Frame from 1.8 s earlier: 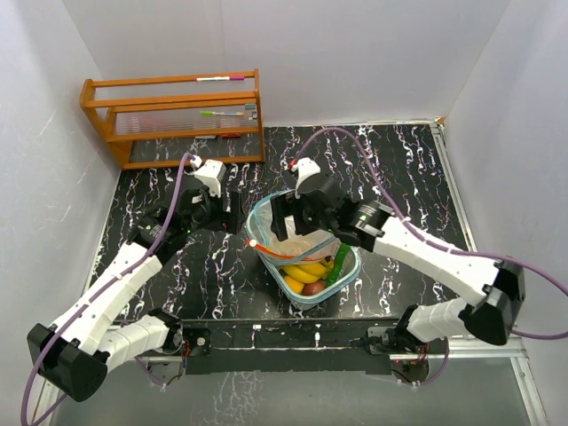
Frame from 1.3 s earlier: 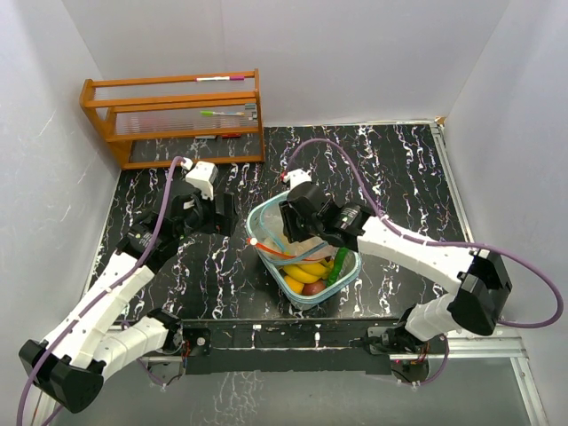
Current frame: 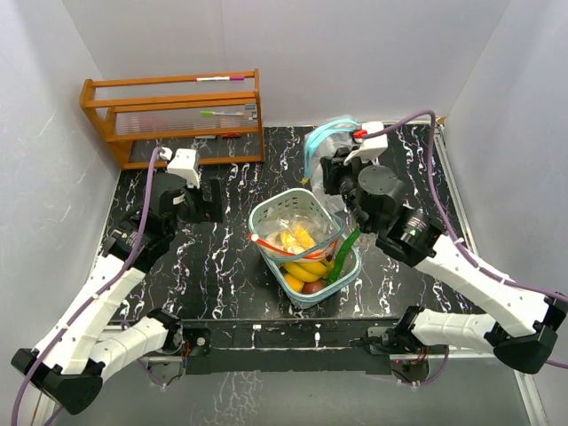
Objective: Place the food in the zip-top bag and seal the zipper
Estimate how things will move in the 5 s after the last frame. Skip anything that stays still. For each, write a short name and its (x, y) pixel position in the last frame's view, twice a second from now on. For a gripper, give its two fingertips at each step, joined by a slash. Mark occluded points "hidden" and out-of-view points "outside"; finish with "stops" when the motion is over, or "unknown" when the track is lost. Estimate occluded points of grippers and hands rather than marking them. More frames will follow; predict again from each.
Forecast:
clear bag with blue zipper: (331, 162) (292, 181) (253, 200) (233, 209) (296, 178) (355, 200) (374, 230) (374, 230) (378, 229) stops
robot's left gripper: (188, 197)/(223, 199) (128, 177)/(170, 166) (110, 176)/(153, 162) (121, 177)/(164, 166) (131, 179)/(173, 170) (141, 178)/(181, 172) (152, 180)/(192, 174) (163, 183)/(201, 179) (164, 184)/(203, 181) (162, 187)/(201, 183) (160, 188)/(199, 185)
robot's right gripper: (321, 158)/(324, 158) (241, 189)/(242, 188) (196, 219)/(197, 218) (211, 214)/(214, 213) (274, 163)/(277, 163) (354, 188)/(361, 190) (361, 213)/(387, 221) (338, 165)/(366, 164) (262, 233)/(280, 211) (253, 252)/(265, 232) (263, 233)/(265, 232)

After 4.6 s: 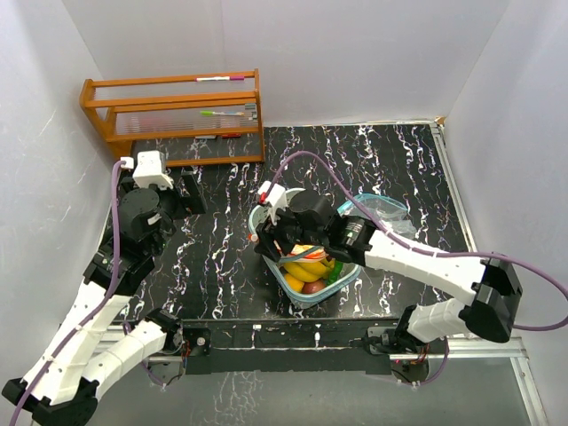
clear bag with orange zipper: (294, 238) (294, 226) (287, 194) (277, 186) (263, 203) (267, 200) (268, 198) (266, 196) (264, 196) (266, 196) (268, 193)
robot's left gripper: (162, 187)/(200, 183) (161, 189)/(199, 185) (208, 189)/(235, 199) (230, 186)/(253, 200) (222, 200)/(246, 214) (207, 205)/(234, 212) (211, 212)/(237, 217) (219, 213)/(242, 217) (227, 217)/(244, 217) (239, 215)/(242, 215) (239, 214)/(240, 214)
robot's right gripper: (254, 249)/(264, 234) (268, 224)/(269, 223) (283, 169)/(285, 168) (274, 157)/(277, 157) (242, 189)/(262, 184) (258, 192)/(282, 184) (269, 221)/(292, 212) (280, 212)/(286, 210) (278, 210)/(283, 209) (280, 212)/(285, 211) (265, 220)/(279, 213)

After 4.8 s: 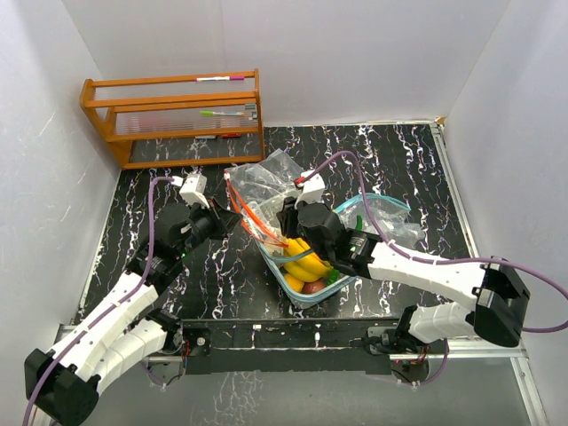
green chili pepper: (344, 251) (344, 251) (344, 251) (344, 250) (343, 249) (343, 249) (342, 235) stops
yellow banana bunch: (304, 254) (304, 254) (304, 254) (304, 254) (304, 254) (304, 254) (307, 245) stops
robot's left gripper: (240, 214)/(241, 214) (241, 207)/(242, 208) (245, 209)/(246, 209) (234, 220)/(235, 220) (232, 223)/(234, 223) (234, 223)/(236, 223) (234, 224)/(235, 224) (234, 225)/(235, 225) (235, 225)/(236, 225) (235, 226)/(236, 226) (219, 219)/(220, 219)
robot's right gripper: (277, 213)/(285, 211) (250, 226)/(263, 215) (245, 224)/(257, 212) (253, 219)/(265, 210) (249, 235)/(259, 228) (251, 231)/(255, 228) (261, 219)/(264, 217) (253, 220)/(264, 214) (238, 213)/(254, 205) (259, 200)/(261, 200) (283, 193)/(286, 192)

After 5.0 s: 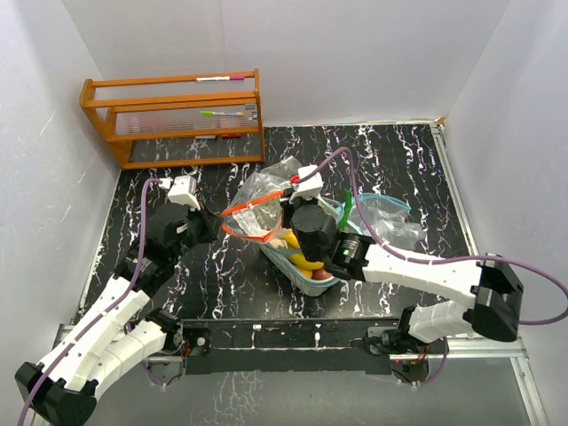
clear bag with orange zipper: (267, 201) (282, 197) (283, 205) (281, 202) (260, 193) (236, 179) (230, 177) (232, 178) (233, 178) (248, 179) (269, 186)
green chili pepper: (342, 232) (342, 232) (342, 232) (342, 232) (342, 232) (342, 232) (342, 232) (342, 232) (345, 227) (363, 189) (353, 163)
robot's left gripper: (218, 217)/(220, 217) (238, 215)/(248, 217) (252, 218)/(261, 219) (249, 208)/(250, 208) (212, 189)/(213, 189) (190, 178)/(191, 177) (186, 176)/(188, 176) (189, 177)/(191, 177) (190, 177)/(192, 177) (210, 171)/(212, 171) (239, 177)/(240, 177)
robot's right gripper: (284, 193)/(286, 193) (280, 194)/(283, 193) (280, 200)/(283, 199) (288, 200)/(290, 199) (295, 207)/(299, 207) (317, 201)/(343, 203) (353, 199)/(376, 207) (341, 191)/(359, 195) (354, 191)/(358, 192) (374, 148)/(379, 148) (370, 120)/(374, 118)

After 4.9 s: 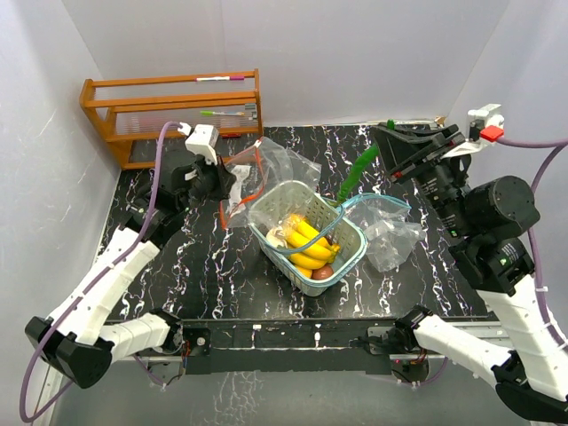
clear bag with orange zipper: (267, 186) (285, 187) (289, 186) (286, 194) (279, 189) (267, 184) (276, 178) (249, 176) (253, 182) (236, 180) (222, 183)
green chili pepper: (359, 165) (315, 152) (291, 143) (248, 161) (285, 161) (251, 170) hidden (262, 186) (254, 192) (242, 188) (232, 188)
robot's left gripper: (233, 177)/(235, 177) (257, 186)/(259, 186) (261, 186)/(262, 186) (258, 187)/(259, 187) (248, 180)/(249, 180) (250, 153)/(251, 154) (247, 155)/(248, 155) (240, 154)/(242, 154) (245, 174)/(247, 175) (237, 173)/(238, 173) (208, 169)/(210, 169)
robot's right gripper: (372, 124)/(376, 122) (327, 107)/(330, 104) (302, 98)/(305, 95) (237, 123)/(242, 119) (276, 137)/(281, 134) (236, 159)/(240, 154) (269, 167)/(275, 163) (286, 173)/(313, 164) (255, 198)/(285, 181) (268, 187)/(302, 175) (271, 200)/(301, 191)

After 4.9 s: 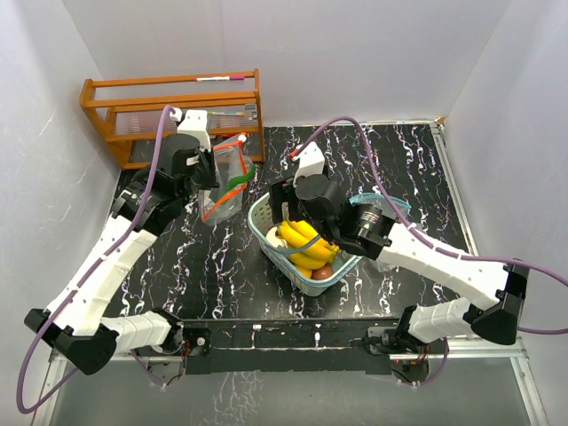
clear bag with orange zipper: (224, 179) (215, 196) (207, 197) (207, 198) (205, 197) (199, 192) stops
green chili pepper: (233, 185) (230, 197) (221, 199) (220, 200) (218, 199) (213, 196) stops
yellow banana bunch: (307, 242) (307, 242) (307, 242) (307, 242) (307, 242) (307, 242) (307, 242) (307, 242) (311, 242) (318, 244) (317, 232)
robot's left gripper: (212, 166)/(213, 166) (207, 184)/(209, 185) (196, 183)/(197, 183) (193, 184)/(195, 184) (190, 183)/(192, 183) (182, 180)/(183, 180) stops
robot's right gripper: (270, 200)/(300, 190) (296, 221)/(323, 214) (298, 238)/(316, 231) (309, 243)/(325, 235) (315, 245)/(328, 241) (279, 200)/(295, 195) (279, 201)/(308, 190) (291, 222)/(318, 207) (287, 232)/(312, 217) (292, 230)/(308, 221) (297, 217)/(319, 206)

